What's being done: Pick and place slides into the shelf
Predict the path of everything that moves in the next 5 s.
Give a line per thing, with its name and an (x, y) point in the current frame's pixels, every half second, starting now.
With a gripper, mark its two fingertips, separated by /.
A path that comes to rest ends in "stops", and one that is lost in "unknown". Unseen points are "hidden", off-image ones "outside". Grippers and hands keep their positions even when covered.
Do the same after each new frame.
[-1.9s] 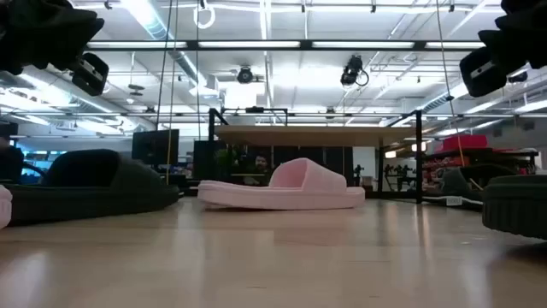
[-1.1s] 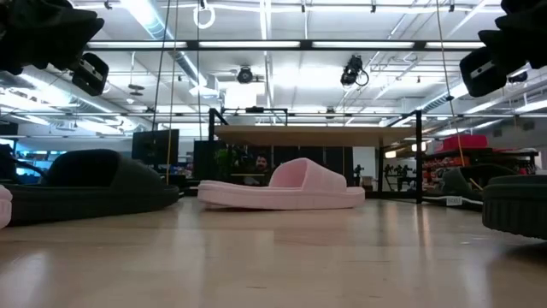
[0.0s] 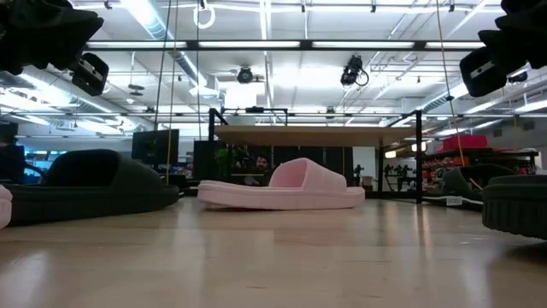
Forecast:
black slide sandal: (87, 190) (87, 190) (87, 190) (87, 190) (87, 190) (87, 190) (84, 168) (79, 133) (184, 78) (250, 69) (249, 109)
robot's left gripper: (99, 21)/(95, 17) (99, 21)/(94, 16) (101, 14)/(95, 9) outside (123, 45)/(116, 41) (115, 134)/(90, 133) (131, 165)/(109, 175) (151, 136)/(149, 137) (246, 2)/(247, 2) (254, 75)/(254, 76) (254, 112)/(255, 113)

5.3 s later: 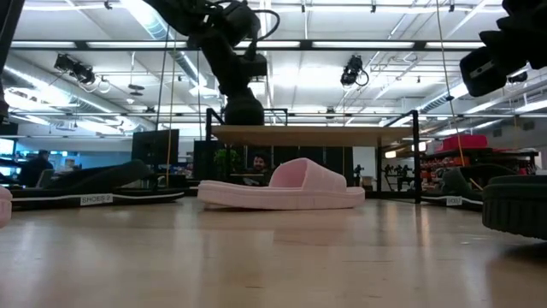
black slide sandal: (244, 113) (243, 113) (242, 113) (240, 83) (239, 113) stops
robot's left gripper: (249, 111)/(250, 112) (245, 111)/(246, 116) (243, 95)/(246, 104) (241, 69)/(245, 77) (240, 99)/(243, 107) (238, 105)/(241, 113) (238, 103)/(239, 114) (246, 61)/(246, 74) (253, 38)/(254, 49) (251, 44)/(253, 55) (250, 47)/(253, 56)
robot's right gripper: (498, 27)/(482, 38) (495, 29)/(478, 39) (493, 4)/(476, 15) (456, 14)/(446, 22) (449, 32)/(439, 40) (448, 33)/(439, 41) (448, 33)/(439, 41) (446, 45)/(437, 56) (458, 44)/(456, 61) outside outside

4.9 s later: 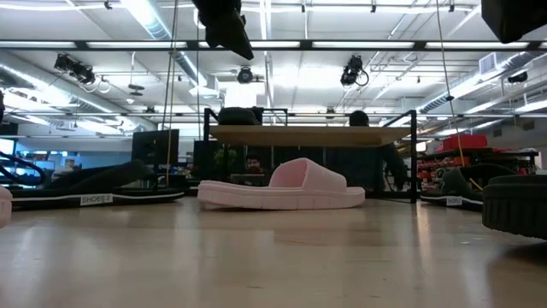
black slide sandal: (521, 206) hidden (545, 205) (545, 205) (545, 205) (544, 204) (542, 203) (537, 198) (458, 91) (362, 55) (313, 83)
black flip-flop with white stripe: (485, 190) (484, 192) (481, 192) (481, 192) (481, 192) (479, 192) (477, 192) (471, 192) stops
robot's left gripper: (250, 47)/(253, 56) (250, 47)/(253, 56) (250, 47)/(253, 56) (249, 48)/(253, 56) (248, 51)/(252, 59) (245, 56)/(249, 64) (245, 56)/(250, 64) (245, 56)/(250, 64) (246, 56)/(249, 63) (233, 44)/(235, 53) (208, 28)/(212, 35)
robot's right gripper: outside outside outside outside outside outside outside outside (479, 64)/(478, 64) (334, 47)/(335, 46) (295, 73)/(296, 73)

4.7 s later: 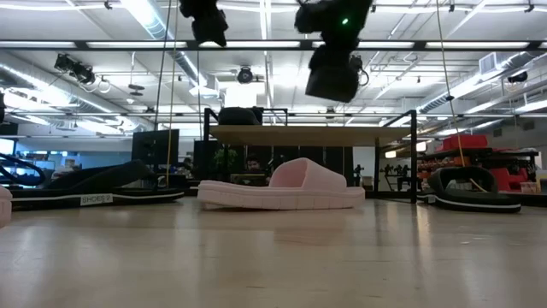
black slide sandal: (332, 75) (301, 87) (287, 106) (286, 110) (284, 116) (283, 117) (283, 117) (282, 117) (279, 117) stops
robot's left gripper: (222, 37)/(225, 45) (203, 25)/(207, 31) (202, 24)/(206, 30) (202, 25)/(206, 30) (202, 25)/(206, 30) (202, 25)/(206, 30) (202, 25)/(206, 30) (203, 26)/(205, 29) (203, 26)/(205, 29) (203, 26)/(206, 29) (223, 31)/(220, 30)
robot's right gripper: (327, 73)/(327, 72) (293, 79)/(294, 79) (282, 102)/(283, 102) (282, 111)/(283, 109) (279, 114)/(283, 109) (272, 88)/(276, 85) (317, 95)/(318, 95) (313, 130)/(313, 130) (298, 126)/(298, 126) (304, 110)/(304, 110) (340, 40)/(340, 40)

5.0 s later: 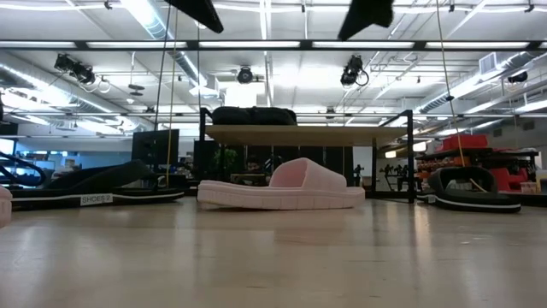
pink slide sandal: (283, 188) (283, 188) (289, 188) (296, 187) (307, 155) (323, 76) (327, 63) (323, 102) (320, 111) (322, 115) (323, 115)
robot's left gripper: (223, 31)/(220, 30) (289, 118)/(279, 130) (314, 151)/(306, 166) (308, 158)/(308, 158) (314, 131)/(314, 131) (332, 33)/(332, 33) (326, 45)/(326, 45) (318, 84)/(318, 84) (311, 94)/(312, 95) (308, 93)/(314, 96) (296, 58)/(296, 60)
robot's right gripper: (340, 40)/(340, 40) (426, 83)/(426, 83) (434, 79)/(434, 79) (429, 76)/(429, 76) (429, 76)/(429, 76) (429, 76)/(429, 76) (429, 76)/(429, 76) (431, 78)/(431, 78) (432, 78)/(432, 78) (432, 78)/(432, 78) (448, 60)/(448, 60)

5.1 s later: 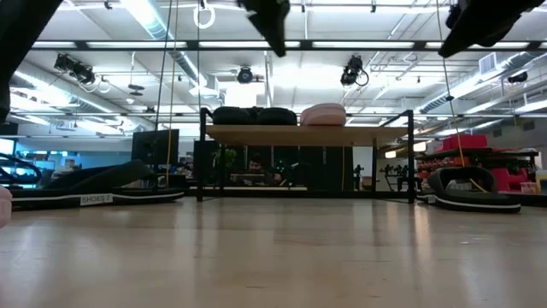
pink slide sandal: (3, 206) (3, 206) (3, 206) (3, 206) (18, 217) (56, 206) (64, 202) (95, 204) (175, 211) (215, 215) (215, 215)
robot's left gripper: (284, 54)/(282, 54) (195, 15)/(175, 5) outside outside outside outside outside outside (268, 143)/(278, 133) (304, 94)/(318, 75) (373, 66)/(385, 50)
robot's right gripper: (442, 54)/(441, 54) (432, 66)/(432, 66) (420, 68)/(420, 68) (411, 71)/(411, 71) (412, 70)/(411, 70) (417, 70)/(417, 70) (470, 23)/(470, 23) outside (378, 54)/(366, 72) outside/(498, 125) (490, 112)/(454, 147)

